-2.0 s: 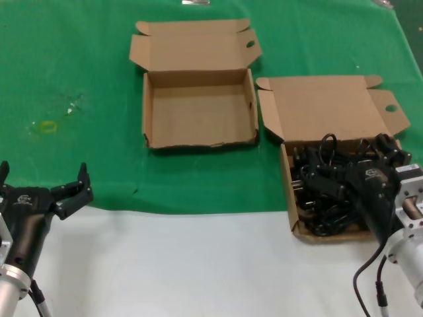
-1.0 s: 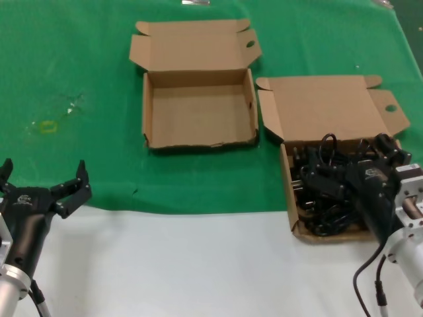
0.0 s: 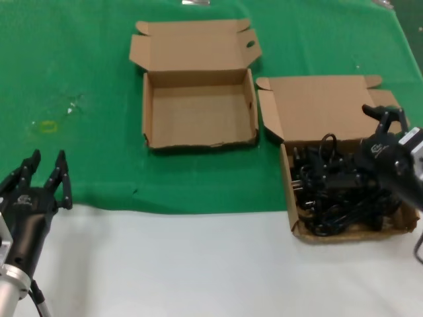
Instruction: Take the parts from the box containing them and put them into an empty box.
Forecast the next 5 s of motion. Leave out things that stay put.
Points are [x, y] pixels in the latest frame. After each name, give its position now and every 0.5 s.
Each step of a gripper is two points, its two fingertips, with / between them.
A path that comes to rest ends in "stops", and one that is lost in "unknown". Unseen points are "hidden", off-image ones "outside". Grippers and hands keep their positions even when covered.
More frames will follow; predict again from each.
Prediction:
bundled black power cord: [338, 169] [338, 169] [338, 169] [338, 169] [338, 169] [338, 169] [338, 169] [338, 162] [336, 135] [287, 106] [234, 90]
robot's left gripper: [30, 159]/[59, 158] [41, 157]/[50, 157] stops
robot's right gripper: [312, 155]/[363, 110] [334, 169]/[356, 105] [351, 183]/[341, 118] [360, 192]/[337, 131] [357, 188]/[337, 134] [350, 179]/[336, 142] [343, 182]/[335, 161] [339, 167]/[335, 156] [330, 139]/[327, 130] [282, 109]/[281, 100] [227, 95]/[227, 86]

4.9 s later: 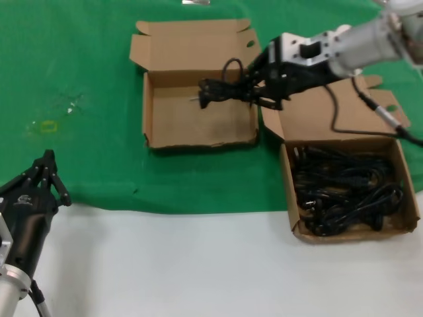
bundled black power cord: [239, 90] [215, 89] [203, 91] [201, 98] [202, 107] [203, 116] stops
robot's left gripper: [43, 157]/[48, 157] [43, 157]/[48, 157] [43, 157]/[48, 157] [43, 157]/[48, 157] [43, 157]/[48, 157] [43, 157]/[48, 157] [43, 157]/[48, 157] [39, 157]/[51, 157] [30, 159]/[60, 158] [12, 164]/[73, 162] [5, 167]/[78, 165]
robot's right gripper: [237, 95]/[236, 86] [204, 94]/[203, 85] [199, 98]/[199, 88] [194, 104]/[194, 94] [196, 107]/[196, 86] [200, 102]/[204, 64] [203, 105]/[213, 49] [192, 125]/[209, 68] [186, 146]/[217, 96] [203, 154]/[245, 115] [242, 156]/[294, 128]

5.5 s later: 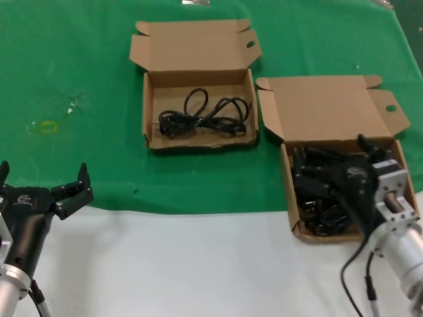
robot's right gripper: [297, 155]/[358, 139] [317, 154]/[382, 141] stops

